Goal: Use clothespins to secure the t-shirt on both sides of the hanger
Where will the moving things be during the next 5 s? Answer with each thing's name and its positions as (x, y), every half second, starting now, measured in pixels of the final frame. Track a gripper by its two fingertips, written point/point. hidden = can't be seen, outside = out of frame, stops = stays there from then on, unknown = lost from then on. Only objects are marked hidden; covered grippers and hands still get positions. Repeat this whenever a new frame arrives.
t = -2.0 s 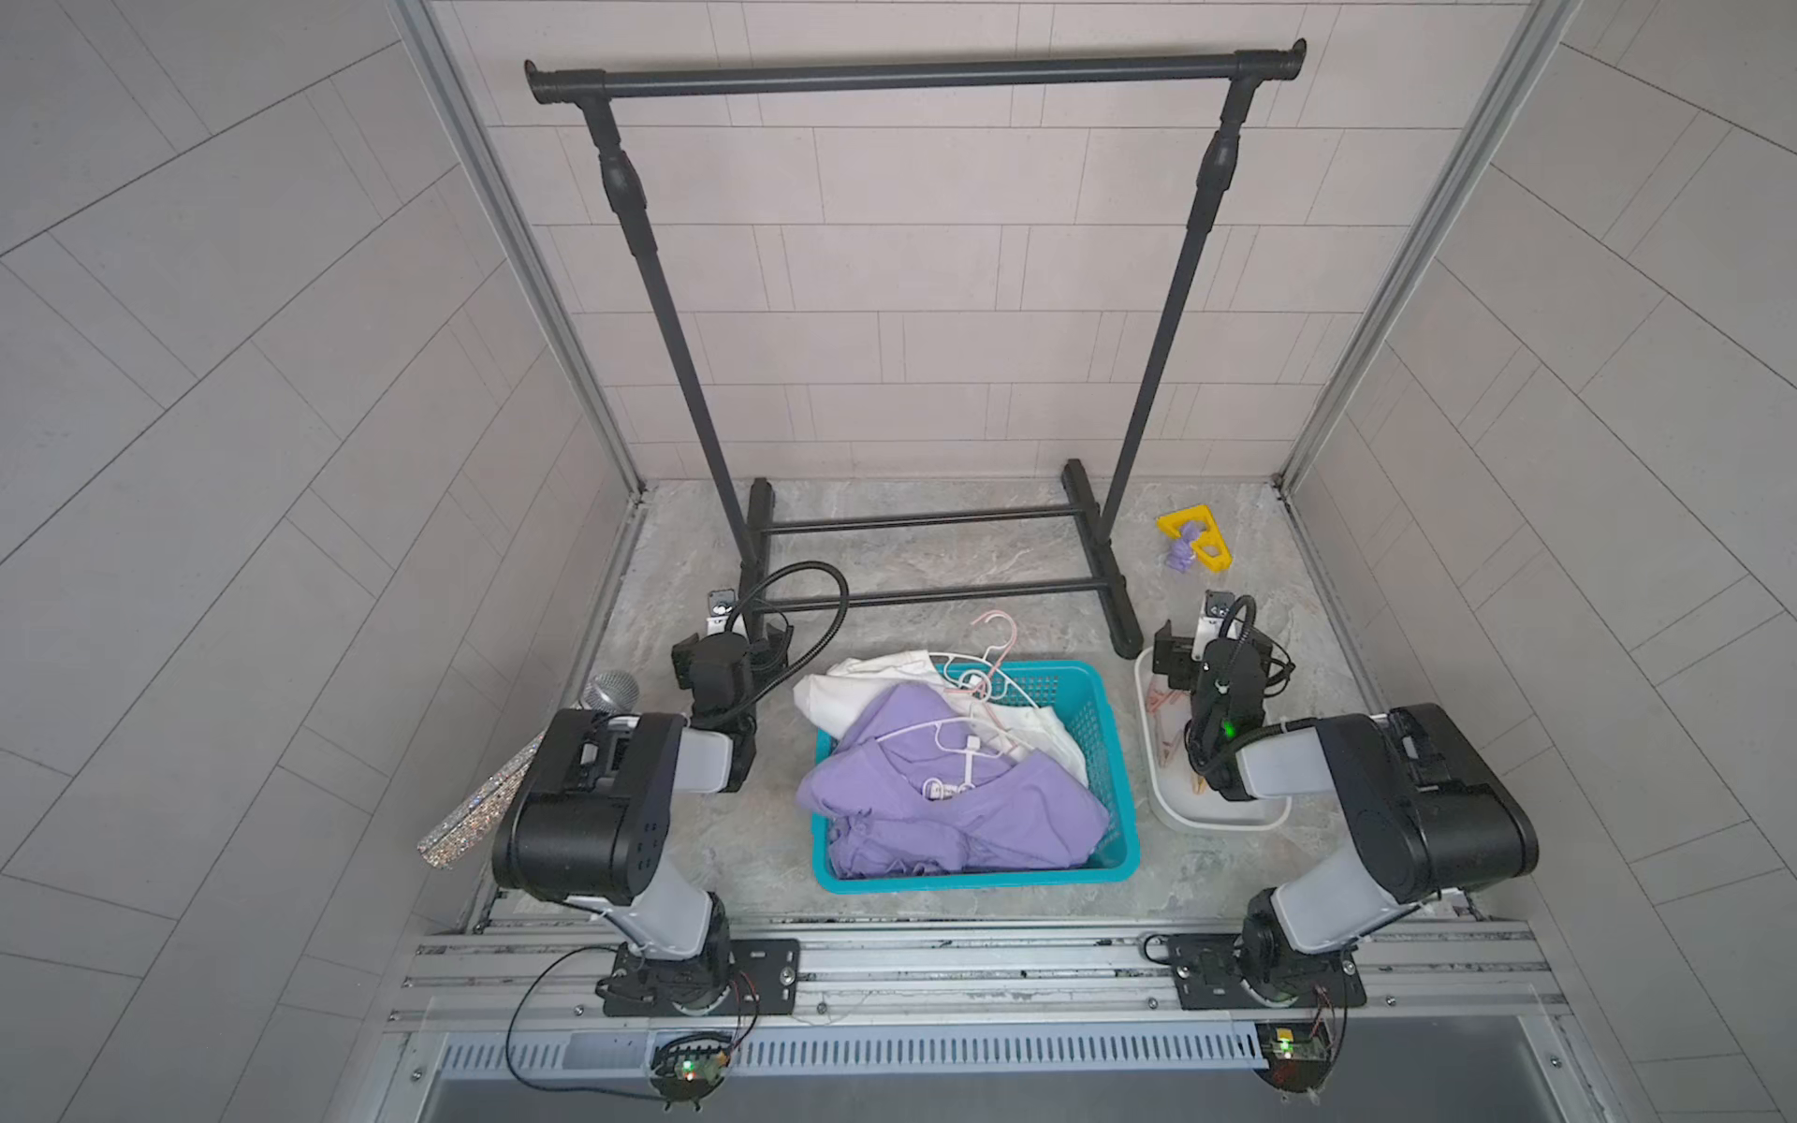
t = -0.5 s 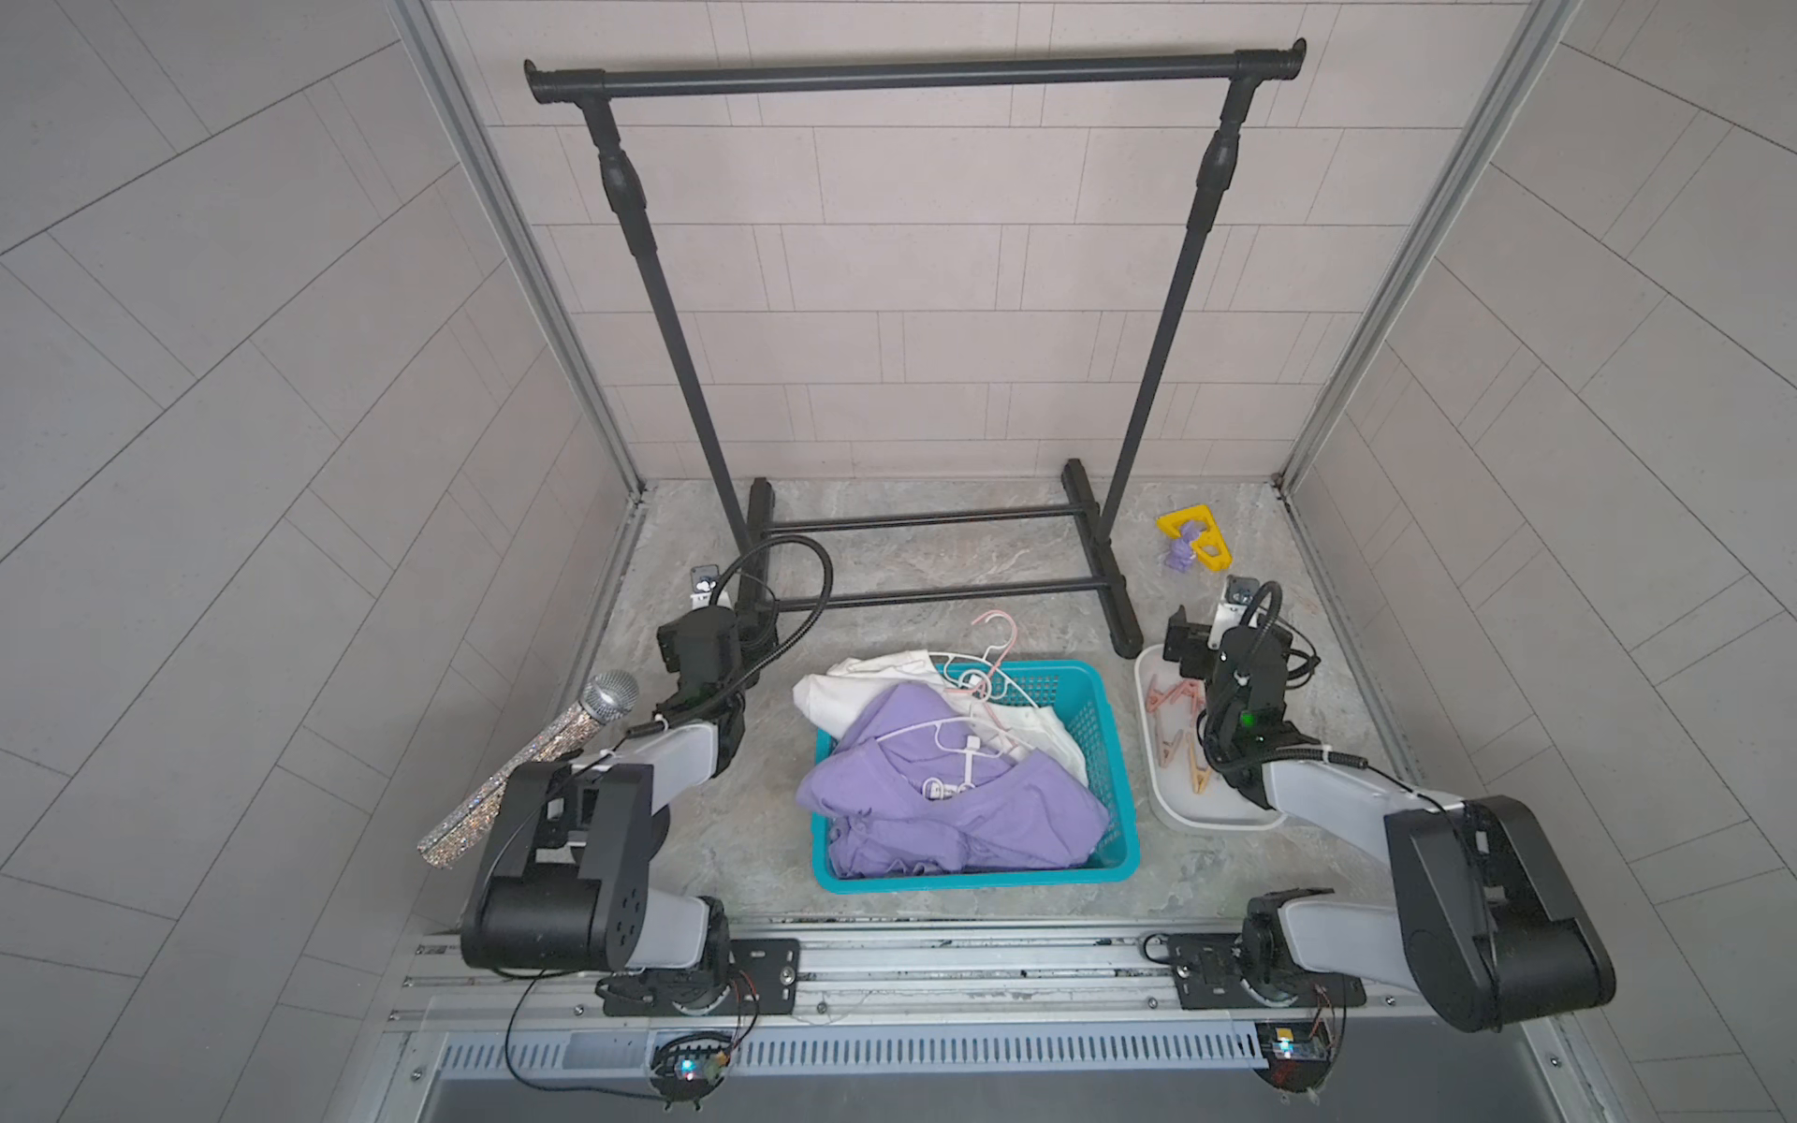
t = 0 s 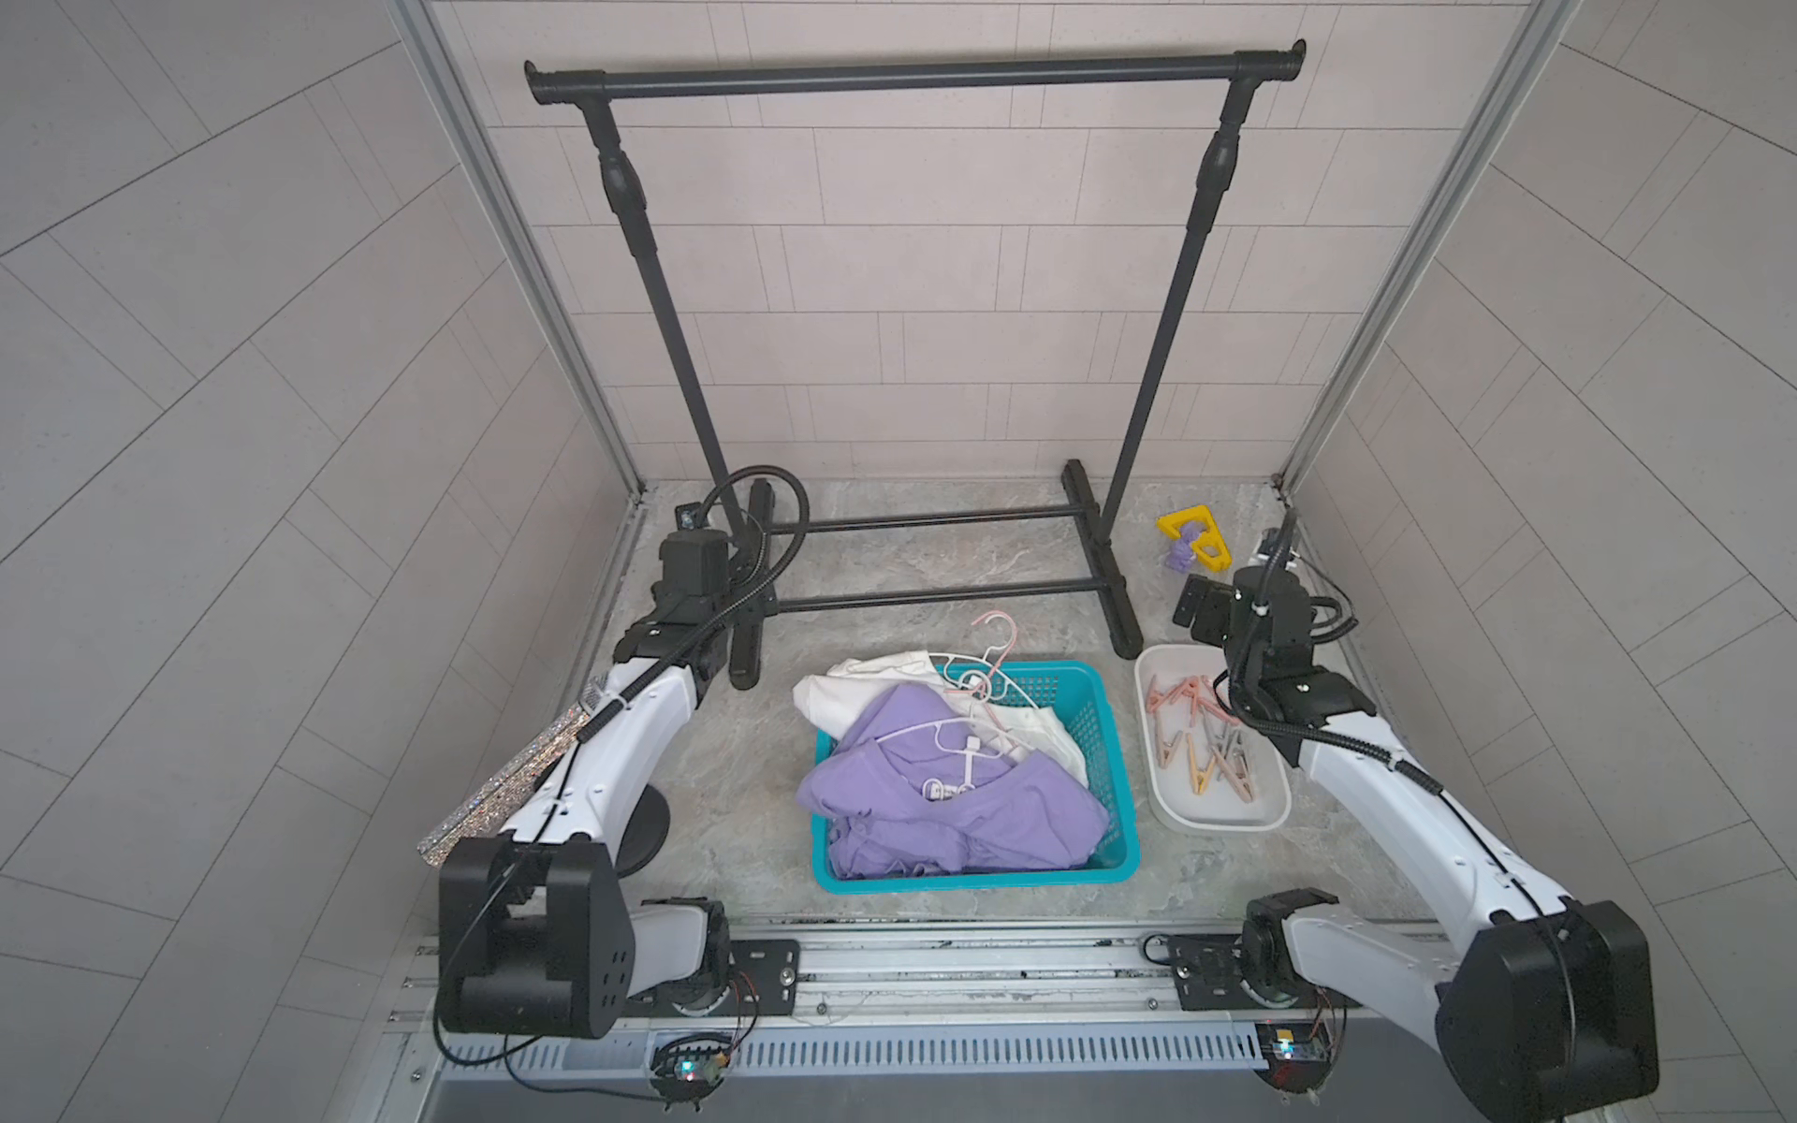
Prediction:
white clothes hanger: (943, 755) (943, 755) (943, 755) (943, 755) (943, 755) (943, 755) (943, 755) (944, 751) (948, 736) (969, 692) (976, 667)
left gripper: (674, 592)/(767, 592) (783, 634)/(828, 618) (823, 671)/(845, 643) (840, 677)/(862, 649) (851, 679)/(873, 651) (856, 679)/(876, 654) (856, 679)/(876, 654) (861, 681)/(881, 655) (876, 689)/(898, 659) (922, 652)/(939, 622) (968, 643)/(983, 614)
right gripper: (1176, 601)/(1247, 606) (1118, 629)/(1162, 609) (1042, 677)/(1064, 651) (1050, 682)/(1070, 654) (985, 696)/(1005, 668) (972, 692)/(984, 673) (966, 689)/(973, 678) (969, 683)/(975, 674) (980, 664)/(986, 655) (994, 626)/(997, 618) (992, 597)/(995, 589)

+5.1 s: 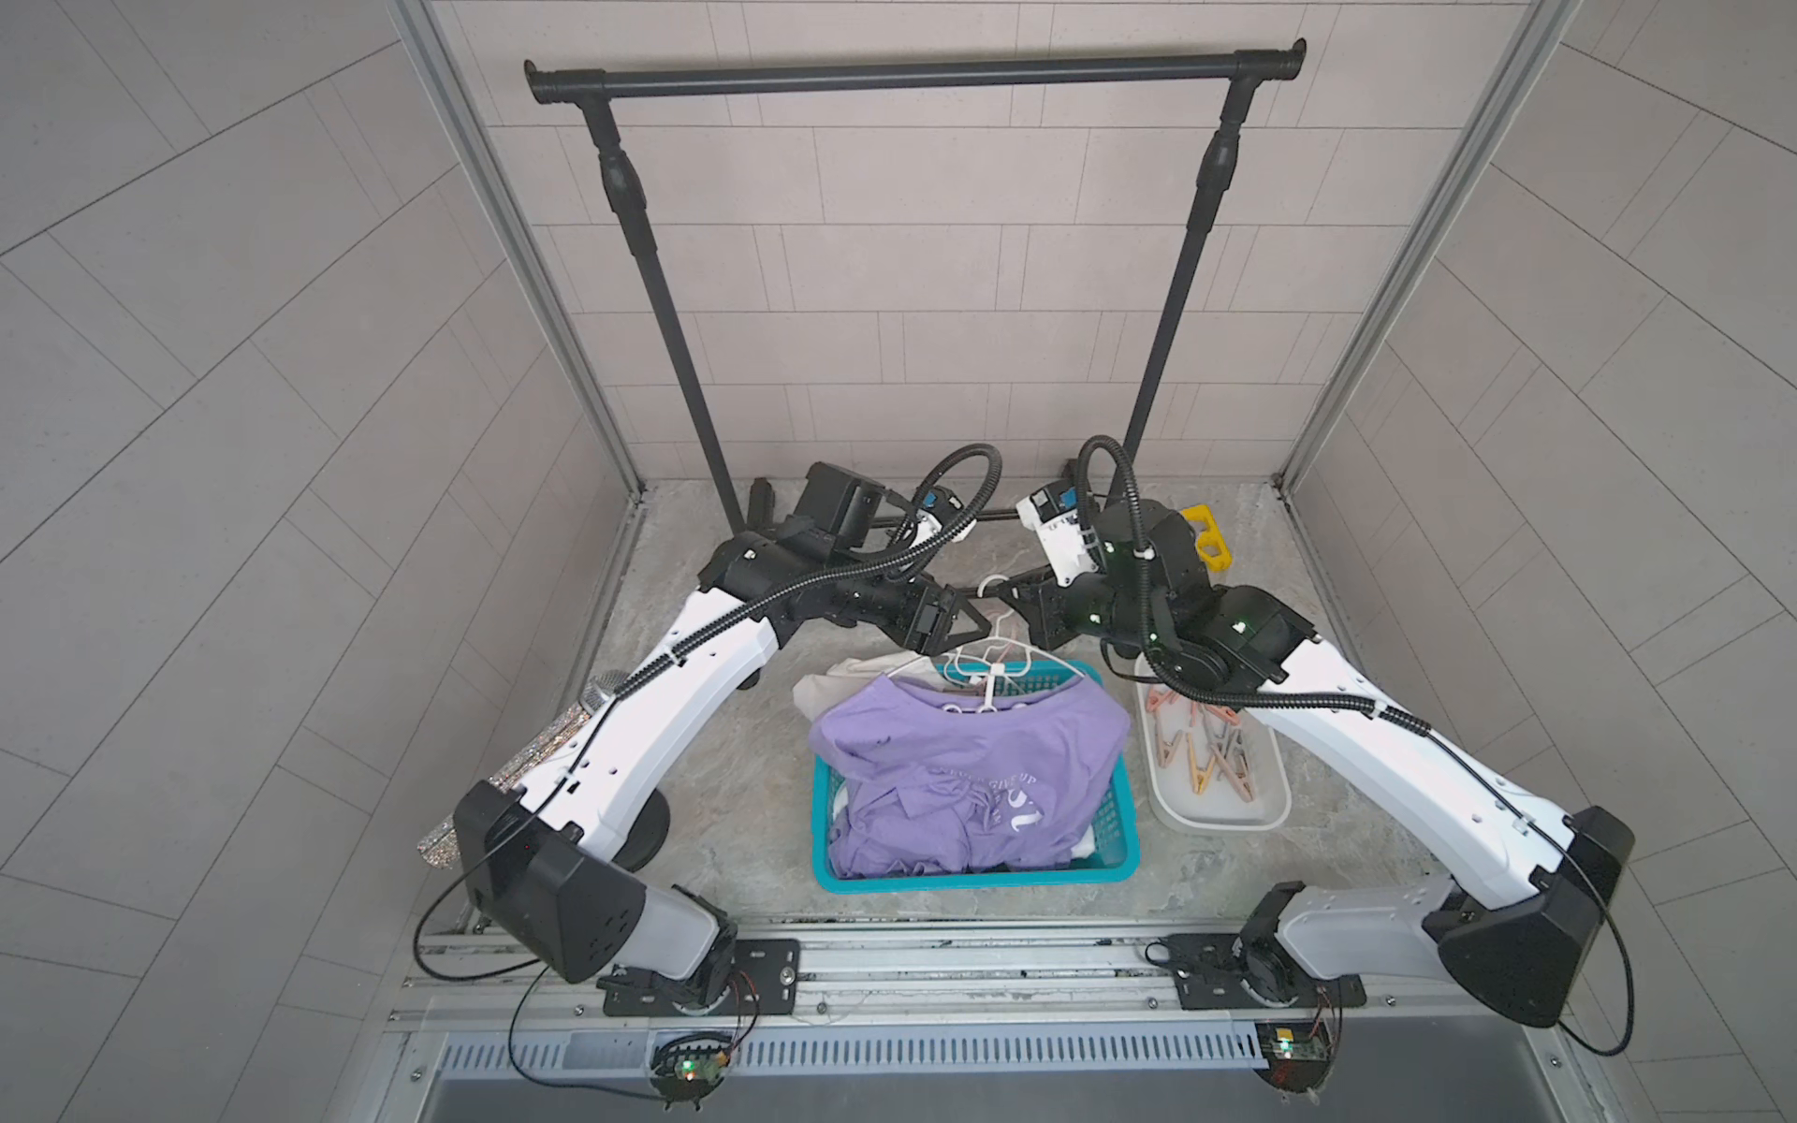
right gripper: (991, 592)/(994, 584) (985, 592)/(989, 584) (979, 594)/(987, 583) (992, 608)/(1008, 588) (1030, 632)/(1050, 612) (1096, 675)/(1113, 654) (1162, 719)/(1176, 696) (1152, 728)/(1173, 710) (1144, 734)/(1171, 722) stops

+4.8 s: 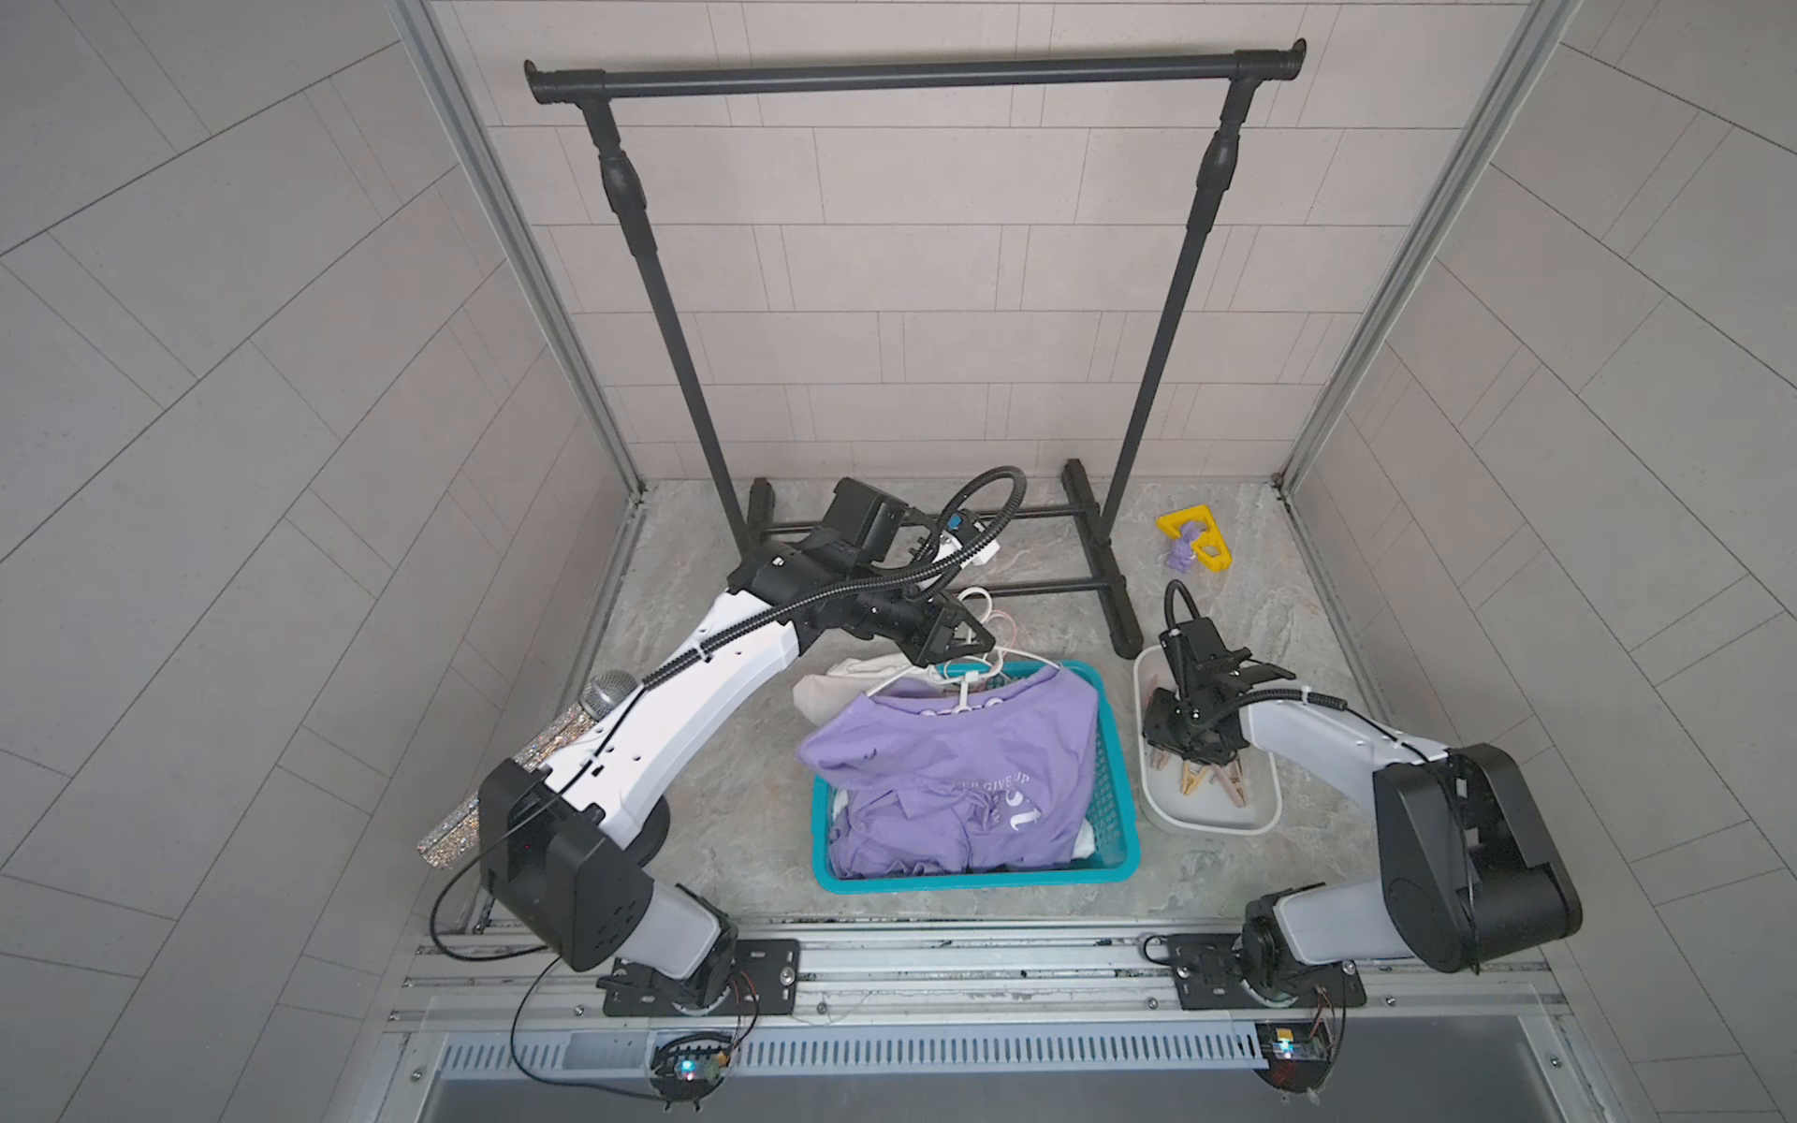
purple t-shirt: (955, 772) (955, 772) (955, 772) (953, 771) (952, 769) (949, 766) (949, 761) (943, 747) (941, 737) (938, 727) (941, 722)
white clothes hanger: (955, 668) (955, 668) (955, 668) (952, 667) (949, 665) (943, 660) (935, 646) (927, 626) (921, 611) (915, 595) (913, 587)
pink clothespin: (1162, 741) (1162, 741) (1162, 741) (1165, 736) (1168, 730) hidden (1154, 598) (1120, 576) (1092, 560) (1064, 545) (1053, 536)
left gripper: (988, 649)/(994, 640) (988, 649)/(994, 640) (988, 649)/(994, 640) (987, 647)/(993, 639) (985, 646)/(991, 637) (983, 640)/(988, 632) (971, 626)/(974, 618) (955, 609)/(957, 601) (946, 591)/(948, 583) (938, 573)/(938, 564) (935, 564)/(935, 556)
right gripper: (1146, 738)/(1174, 727) (1146, 733)/(1171, 727) (1153, 735)/(1166, 732) (1155, 729)/(1166, 727) (1157, 722)/(1168, 719) (1171, 691)/(1182, 685) (1146, 601)/(1154, 592) (1115, 573)/(1123, 564) (1088, 557)/(1096, 549) (1061, 542)/(1070, 533) (1050, 533)/(1059, 525)

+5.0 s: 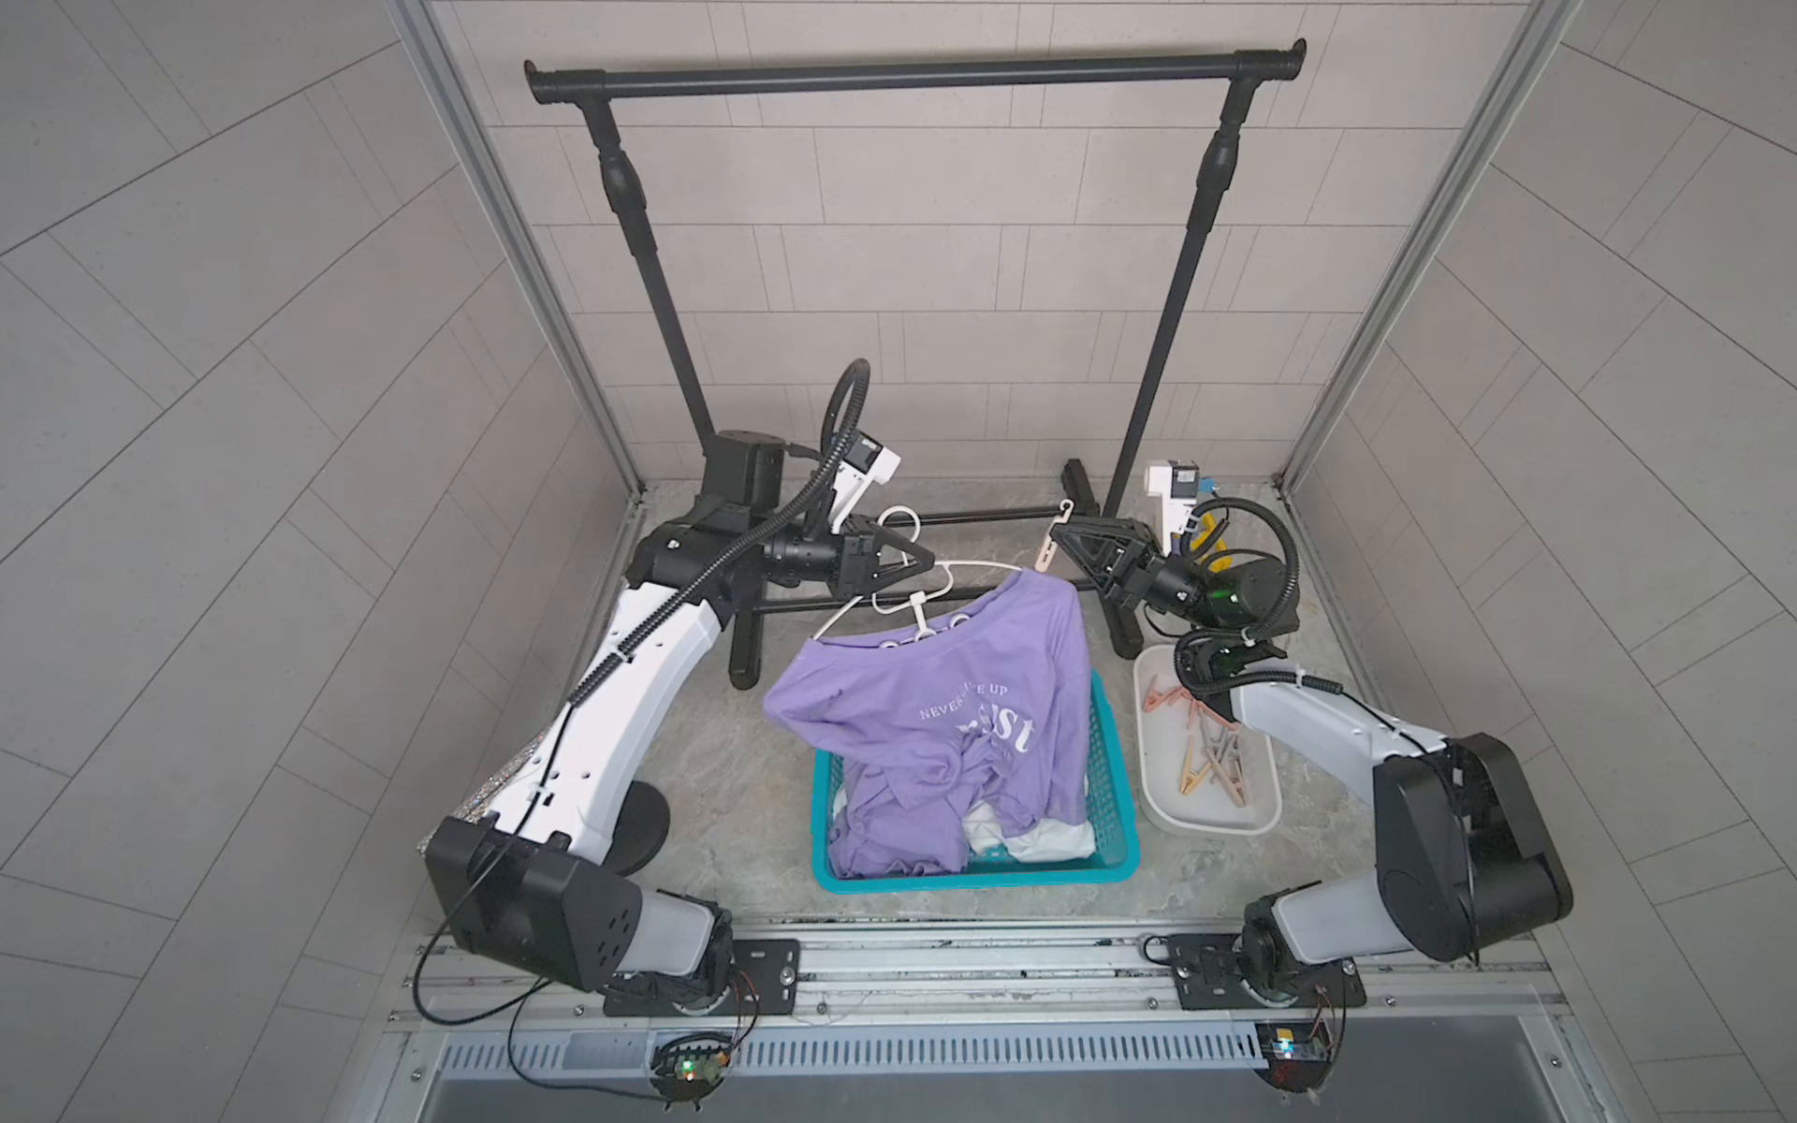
pink clothespin: (1053, 536) (1045, 542) (1039, 547) (1033, 547) (1022, 554) (1011, 555) (994, 552) (982, 551) stops
right gripper: (1050, 533)/(1059, 525) (1042, 539)/(1050, 531) (1036, 542)/(1045, 533) (1038, 550)/(1055, 523) (1057, 572)/(1069, 545) (1097, 626)/(1109, 602) (1143, 686)/(1161, 660) (1171, 731)/(1191, 704) (1165, 748)/(1187, 727) stops

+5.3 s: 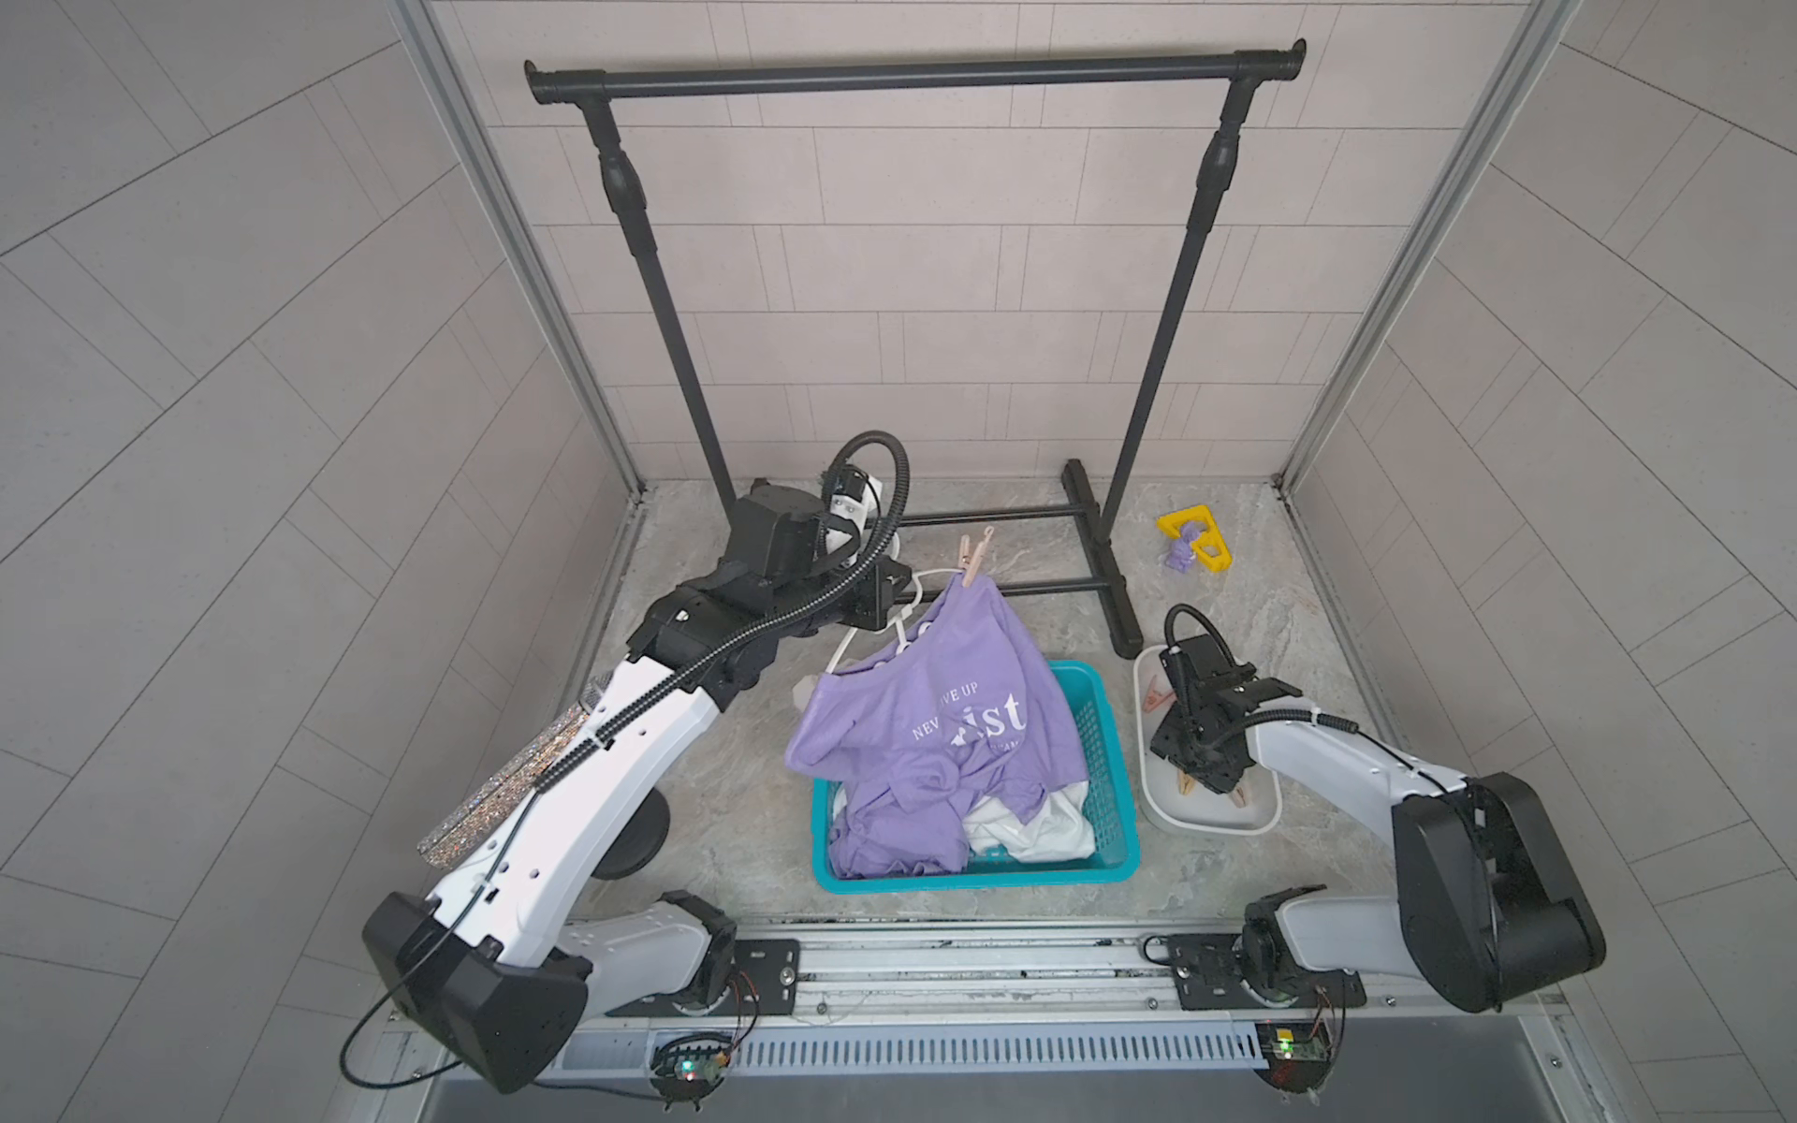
purple t-shirt: (941, 730) (941, 730) (941, 730) (941, 730) (939, 730) (938, 730) (938, 730) (938, 730) (938, 721) (937, 708) (922, 689)
white clothes hanger: (896, 604) (896, 604) (896, 604) (896, 604) (894, 605) (891, 608) (890, 609) (890, 609) (890, 595) (890, 576) (871, 557)
pink clothespin: (974, 556) (974, 556) (974, 556) (974, 556) (974, 556) (971, 558) (969, 559) (969, 559) (961, 539) (951, 513) (903, 479)
pale orange clothespin: (1191, 772) (1188, 772) (1182, 772) (1173, 768) (1169, 757) (1165, 747) (1162, 744) (1162, 742) hidden hidden hidden
left gripper: (913, 576)/(910, 567) (913, 576)/(910, 567) (913, 576)/(910, 567) (913, 576)/(910, 567) (911, 577)/(908, 569) (908, 580)/(905, 572) (907, 581)/(904, 573) (907, 581)/(904, 573) (900, 566)/(896, 557) (891, 545)/(885, 537) (859, 529)/(852, 522)
right gripper: (1151, 750)/(1176, 738) (1146, 752)/(1174, 744) (1143, 755)/(1174, 752) (1145, 753)/(1171, 752) (1144, 743)/(1171, 743) (1143, 737)/(1169, 737) (1148, 736)/(1166, 736) (1149, 731)/(1161, 731) (1155, 707)/(1166, 704) (1163, 674)/(1174, 668) (1121, 608)/(1132, 601)

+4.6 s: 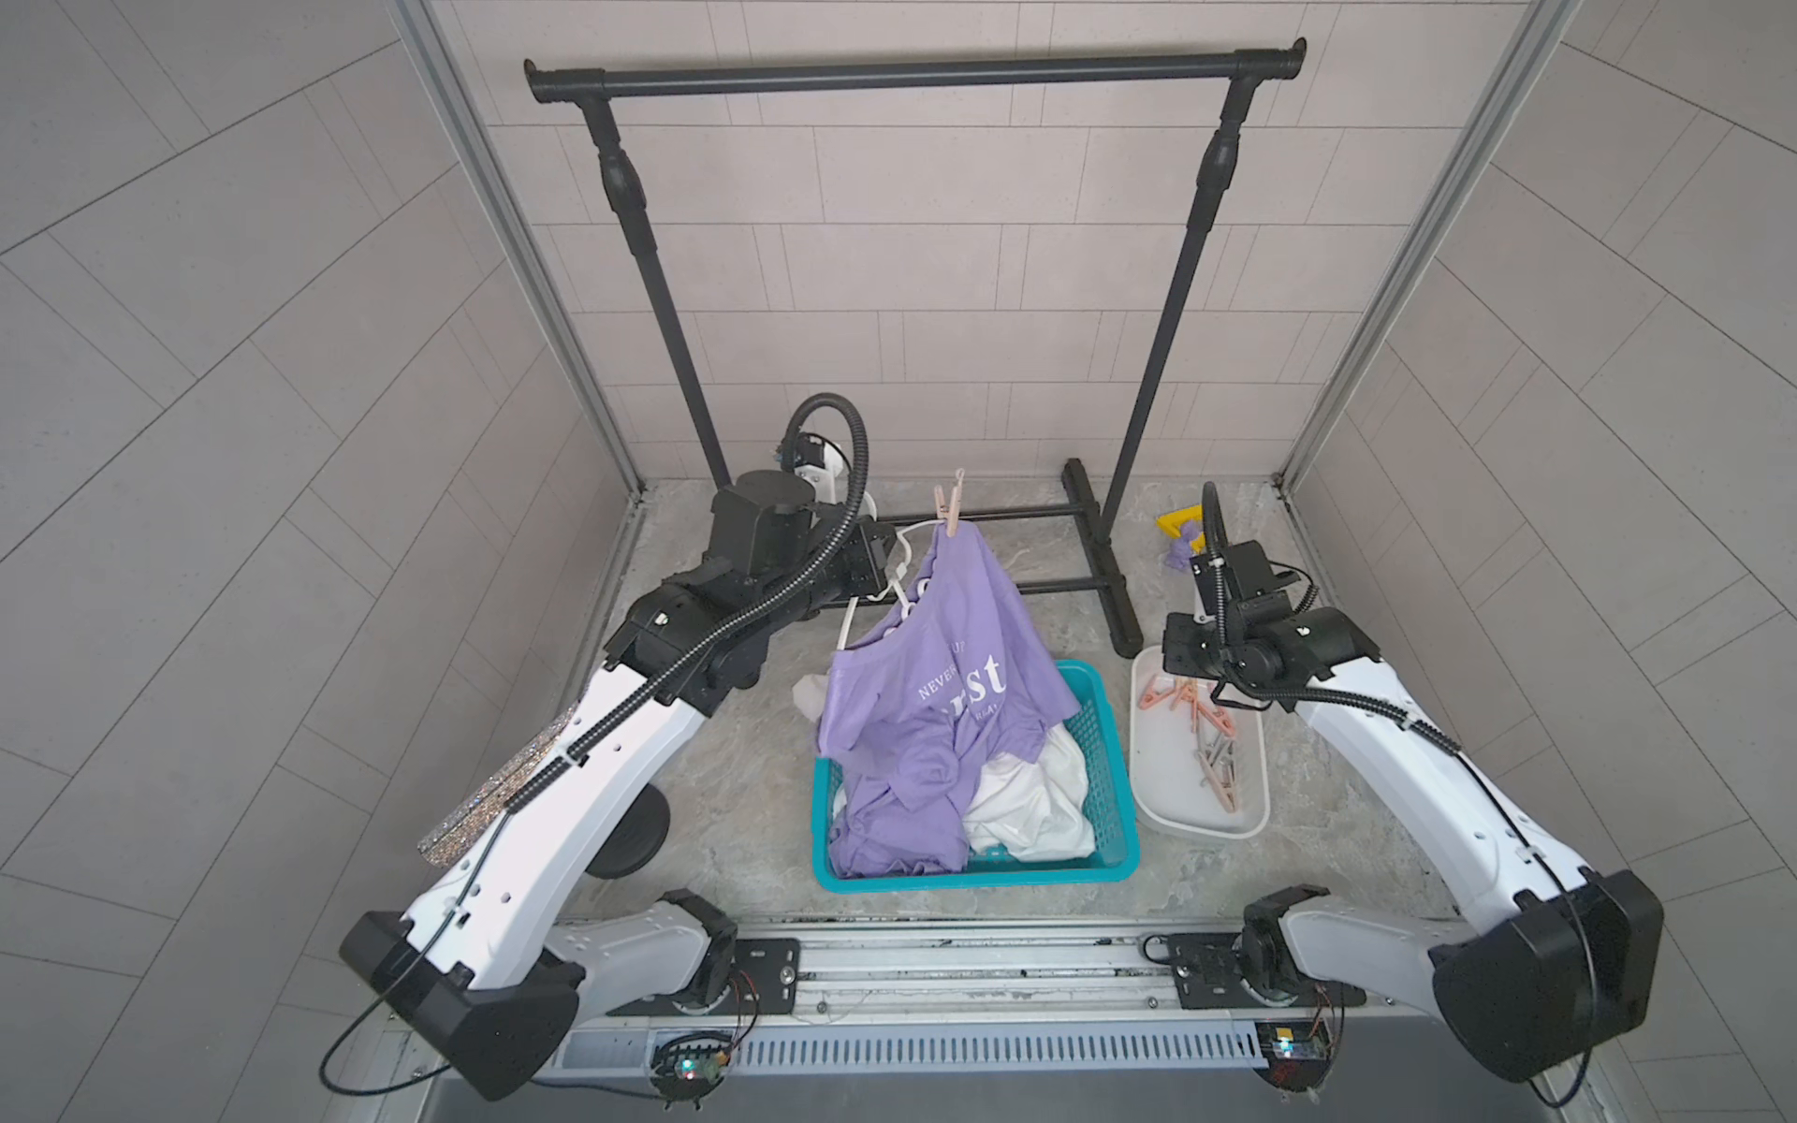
white clothes hanger: (890, 567) (866, 554) (845, 577) (828, 598) (828, 598) (828, 598) (828, 598) (828, 598) (829, 594) (840, 581) (868, 567)
pink clothespin: (949, 503) (891, 474) hidden hidden hidden hidden hidden hidden hidden hidden (929, 486)
pale orange clothespin: hidden hidden hidden (935, 613) (874, 657) (849, 670) (847, 670) (849, 669) (850, 668) (845, 671) (834, 665)
left gripper: (884, 539)/(879, 531) (853, 526)/(845, 520) (834, 534)/(826, 530) (820, 543)/(812, 540) (820, 545)/(812, 542) (820, 545)/(812, 542) (821, 544)/(812, 541) (822, 543)/(813, 540) (824, 541)/(815, 538) (837, 533)/(828, 528) (876, 528)/(868, 522)
right gripper: (1165, 657)/(1176, 651) (1110, 596)/(1121, 588) (1017, 594)/(1028, 585) (927, 605)/(938, 597) (863, 651)/(877, 640) (837, 664)/(851, 655) (828, 671)/(854, 656) (820, 679)/(862, 655) (819, 689)/(878, 656) (896, 671)/(952, 640) (1005, 626)/(1073, 618)

